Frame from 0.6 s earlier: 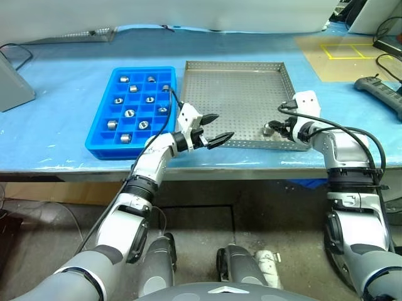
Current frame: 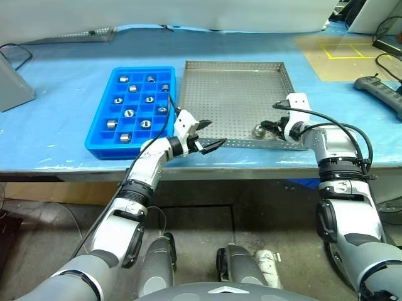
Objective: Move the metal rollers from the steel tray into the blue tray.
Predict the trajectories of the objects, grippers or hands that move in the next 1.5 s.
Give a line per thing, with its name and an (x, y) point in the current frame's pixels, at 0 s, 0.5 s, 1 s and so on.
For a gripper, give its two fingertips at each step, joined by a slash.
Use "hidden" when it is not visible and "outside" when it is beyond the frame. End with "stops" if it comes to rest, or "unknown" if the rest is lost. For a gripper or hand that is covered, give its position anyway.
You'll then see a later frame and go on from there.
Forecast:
metal roller: (259, 130) (257, 131) (249, 132) (188, 127)
left gripper: (212, 122)/(227, 139) (209, 124)/(223, 142) (205, 123)/(220, 141) (111, 89)/(137, 94)
right gripper: (261, 124)/(264, 129) (252, 124)/(256, 130) (243, 129)/(247, 132) (181, 124)/(181, 129)

